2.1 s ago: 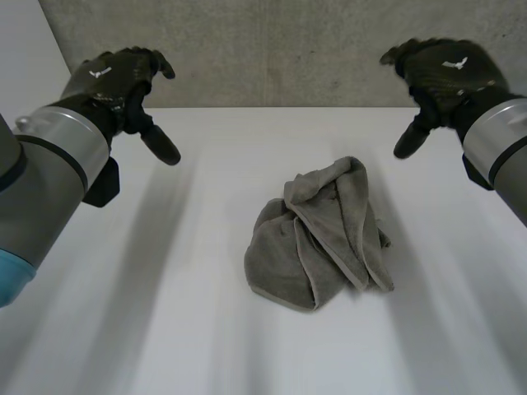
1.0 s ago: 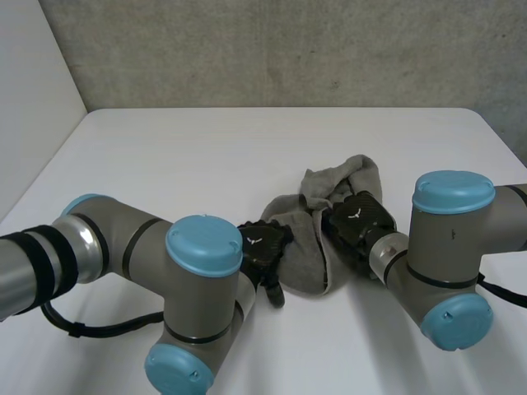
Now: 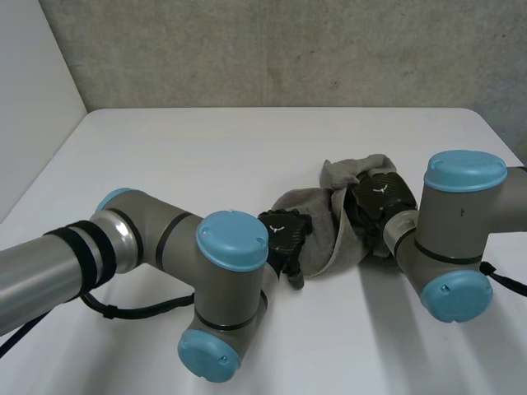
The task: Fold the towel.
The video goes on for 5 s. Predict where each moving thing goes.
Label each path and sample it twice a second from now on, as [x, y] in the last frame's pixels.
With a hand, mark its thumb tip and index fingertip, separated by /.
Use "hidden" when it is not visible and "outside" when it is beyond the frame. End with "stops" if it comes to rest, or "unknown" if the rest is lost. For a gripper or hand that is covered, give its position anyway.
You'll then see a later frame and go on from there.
grey towel: [343, 219] [350, 216] [346, 220] [342, 224] [329, 227] [295, 193] [204, 79] [234, 146] [265, 212] [261, 222] [261, 221]
left robot hand: [297, 286]/[309, 230] [303, 272]/[313, 245] [287, 261]/[297, 236] [272, 251]/[281, 227] [253, 272]/[263, 244] [225, 237]/[233, 214] outside outside [163, 204]/[170, 181] [159, 201]/[167, 180] [156, 202]/[164, 182]
right robot hand: [372, 245]/[349, 210] [377, 240]/[367, 207] [378, 223]/[359, 189] [379, 206]/[350, 171] [347, 235]/[333, 189] [351, 193]/[333, 153] outside outside [387, 261]/[363, 200] [339, 276]/[312, 223] [305, 282]/[292, 243]

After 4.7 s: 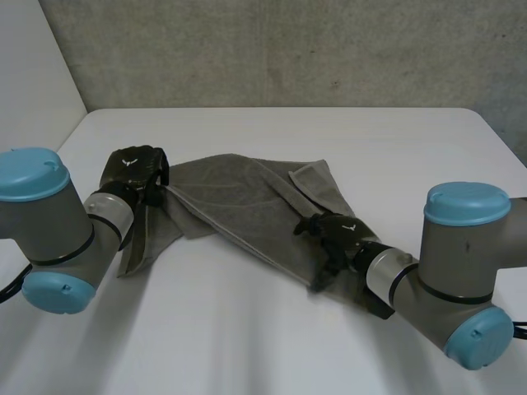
grey towel: [261, 222] [261, 221] [259, 211] [275, 210] [291, 213] [281, 136] [255, 43] [264, 121] [274, 183] [286, 184] [291, 110]
left robot hand: [157, 202]/[166, 181] [156, 202]/[163, 182] [169, 229]/[175, 204] [167, 235]/[173, 210] [161, 216]/[169, 192] [154, 181]/[164, 158] outside outside [134, 188]/[140, 165] [110, 149]/[118, 122] outside
right robot hand: [315, 288]/[296, 231] [298, 277]/[288, 250] [368, 222]/[356, 197] [392, 226]/[374, 201] [405, 221]/[381, 194] [403, 210]/[376, 181] outside outside [402, 216]/[389, 189] [422, 192]/[400, 169] outside

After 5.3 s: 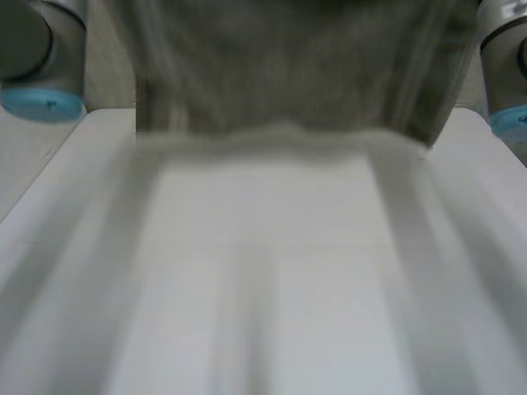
grey towel: [292, 53] [289, 106] [285, 158] [282, 210] [282, 210] [282, 210] [282, 210] [283, 211] [287, 216] [290, 220] [292, 223]
left robot hand: outside outside outside [125, 180]/[133, 160] [123, 183]/[125, 141] [128, 192]/[127, 135] [145, 209]/[142, 148] [155, 220]/[152, 156] [155, 223]/[153, 159] [155, 225]/[153, 161] [156, 228]/[155, 162]
right robot hand: outside outside outside [411, 191]/[396, 167] [412, 175]/[397, 128] [416, 182]/[400, 127] [423, 220]/[407, 182] [418, 241]/[399, 207] [392, 234]/[370, 187] [367, 226]/[340, 166] [361, 235]/[333, 171]

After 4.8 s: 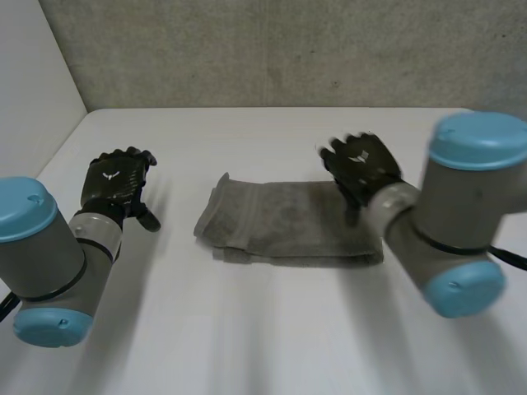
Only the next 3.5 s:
grey towel: [292, 222] [292, 223] [292, 223] [301, 224] [298, 229] [274, 232] stops
left robot hand: [156, 227]/[154, 162] [157, 228]/[156, 163] [159, 230]/[158, 165] [159, 231]/[158, 165] [159, 214]/[157, 146] [179, 190]/[177, 118] [229, 231]/[231, 166] [259, 256]/[264, 195]
right robot hand: [352, 222]/[323, 154] [374, 254]/[347, 197] [384, 262]/[361, 222] [394, 253]/[375, 226] [347, 251]/[325, 219] [257, 273]/[221, 216] [293, 267]/[273, 207] [314, 263]/[305, 201]

